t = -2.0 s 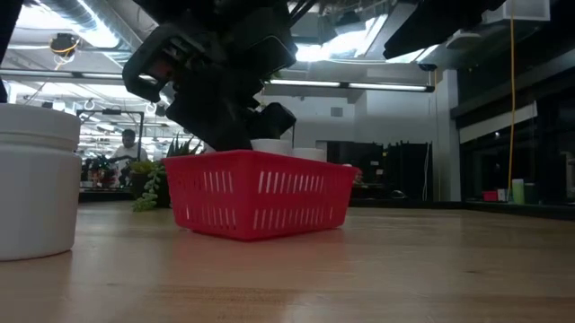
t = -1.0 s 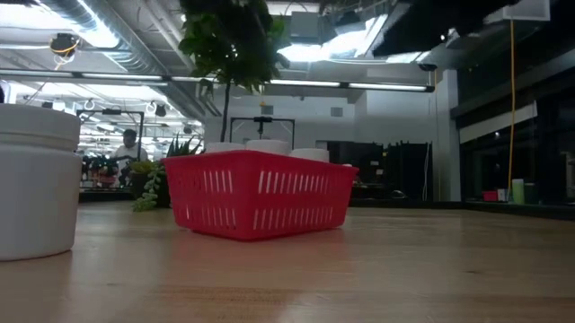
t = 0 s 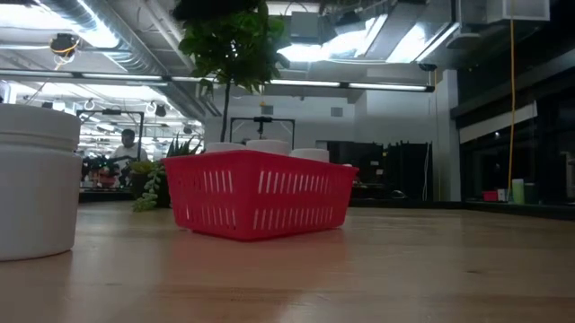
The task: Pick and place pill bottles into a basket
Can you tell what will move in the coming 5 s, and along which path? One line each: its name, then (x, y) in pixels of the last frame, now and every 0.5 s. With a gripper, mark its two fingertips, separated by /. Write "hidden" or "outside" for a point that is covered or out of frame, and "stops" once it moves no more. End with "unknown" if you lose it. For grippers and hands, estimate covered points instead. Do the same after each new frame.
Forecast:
robot's left gripper: outside outside outside (137, 2)/outside (137, 3)/outside (136, 3)/outside outside outside outside outside outside
robot's right gripper: outside/(177, 15) (161, 17)/(150, 41) (153, 10)/(143, 35) (149, 26)/(144, 47) (141, 21)/(137, 41) (118, 31)/(120, 48) (245, 74)/(233, 76) outside outside/(456, 2) (522, 52)/(471, 70) (499, 65)/(459, 78)

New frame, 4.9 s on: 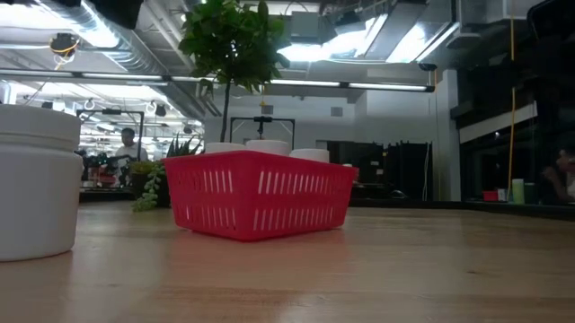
robot's left gripper: outside (143, 5)/outside (142, 9)/outside (142, 9)/outside (143, 9)/outside (144, 6)/outside outside outside (173, 6)/outside (141, 66)/(124, 46) (115, 100)/(104, 77)
robot's right gripper: (518, 58)/(469, 73) (494, 71)/(457, 83) (495, 34)/(460, 52) outside/(459, 19) (469, 15)/(453, 34) (463, 73)/(446, 83) stops

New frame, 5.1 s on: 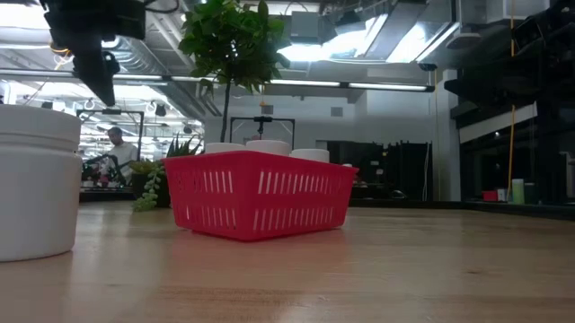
white pill bottle: hidden hidden hidden hidden hidden hidden hidden hidden (54, 172) (92, 117) (144, 58)
robot's left gripper: (112, 104)/(102, 81) (79, 134)/(64, 115) (64, 148)/(39, 128) (65, 151)/(40, 130) (70, 163)/(41, 149) (59, 192)/(27, 185) (71, 190)/(41, 181) (66, 190)/(42, 182) (77, 182)/(61, 175) (111, 131)/(90, 109) (162, 67)/(139, 40)

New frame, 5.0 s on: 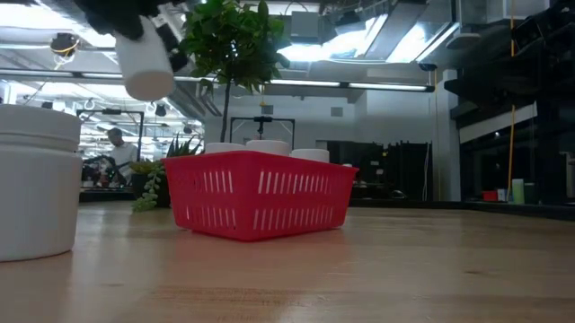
red plastic basket: (259, 195) (259, 195) (259, 195) (259, 195) (258, 195) (258, 195) (257, 195) (257, 195) (254, 195) (242, 186) (238, 191)
white pill bottle: (144, 58) (194, 73) (225, 83) (233, 95) (236, 105) (237, 111) (239, 118) (240, 120) (236, 145) hidden hidden
white pill bottle: (226, 185) (226, 185) (226, 185) (226, 185) (224, 185) (223, 184) (221, 184) (220, 184) (218, 183) (206, 179) (215, 182)
white pill bottle: (268, 186) (268, 186) (268, 186) (268, 186) (269, 186) (272, 186) (275, 186) (276, 186) (275, 186) (256, 179) (260, 183)
white pill bottle: (308, 187) (308, 187) (308, 187) (308, 187) (308, 187) (308, 187) (308, 187) (308, 187) (307, 187) (294, 180) (290, 184)
robot's left gripper: (162, 67)/(139, 40) (219, 76)/(198, 54) (245, 88)/(230, 72) (246, 95)/(232, 80) (251, 120)/(236, 108) (255, 127)/(240, 115) (255, 126)/(239, 114) (256, 127)/(240, 115) (253, 151)/(236, 140) (249, 189)/(229, 181) (254, 187)/(225, 179)

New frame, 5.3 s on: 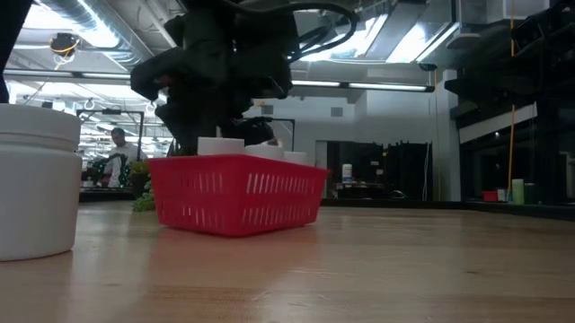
robot's left gripper: (243, 190)/(212, 182) (241, 157)/(213, 148) (226, 94)/(206, 78) outside (158, 85)/(93, 35) (115, 138)/(41, 112) (105, 123)/(6, 79) (97, 112)/outside (104, 108)/outside (106, 106)/outside (96, 157)/outside

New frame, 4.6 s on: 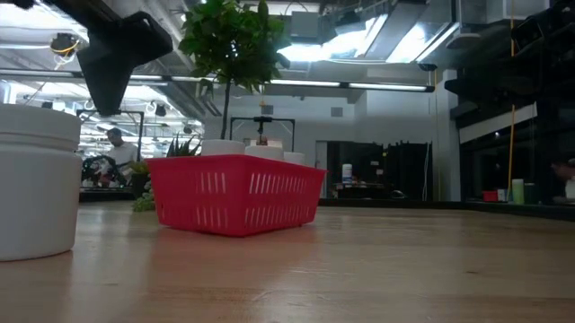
white pill bottle: (23, 182) (23, 182) (23, 182) (26, 182) (34, 183) (50, 176) (100, 139) (150, 102) (171, 69) (189, 70) (182, 95)
robot's left gripper: (108, 114)/outside (98, 157)/outside (108, 163)/outside (109, 187)/outside (96, 186)/outside (83, 183)/(9, 180) (127, 111)/(74, 107) (169, 109)/(134, 111) (184, 65)/(155, 63) (202, 71)/(177, 69) (191, 95)/(165, 96)

